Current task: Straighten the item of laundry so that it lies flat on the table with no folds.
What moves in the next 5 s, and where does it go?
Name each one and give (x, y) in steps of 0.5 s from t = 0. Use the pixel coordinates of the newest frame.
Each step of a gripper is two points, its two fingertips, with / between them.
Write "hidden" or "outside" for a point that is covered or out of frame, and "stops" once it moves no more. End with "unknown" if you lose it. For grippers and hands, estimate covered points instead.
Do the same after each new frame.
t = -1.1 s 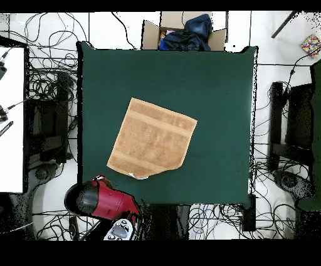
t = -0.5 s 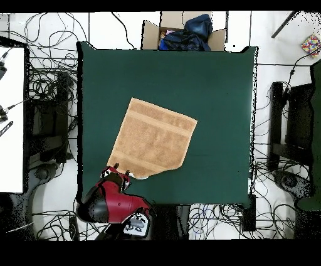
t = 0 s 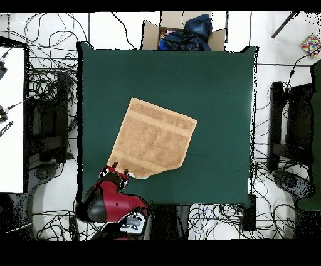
gripper: (118, 164)/(126, 168) (120, 157)/(128, 162) (127, 147)/(135, 152) (134, 144)/(141, 149) (141, 124)/(149, 129) (144, 119)/(151, 124) (148, 128)/(156, 132) (160, 135)/(168, 139) (161, 132)/(169, 135) (159, 124)/(167, 126) (158, 117)/(166, 119)

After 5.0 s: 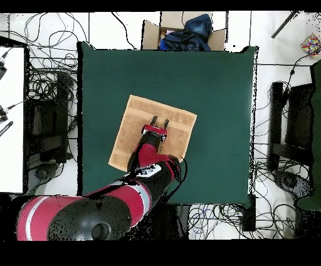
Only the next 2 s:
gripper: (157, 117)/(165, 119) (159, 119)/(167, 122) (158, 125)/(166, 128) (149, 118)/(157, 122) (143, 112)/(151, 115)

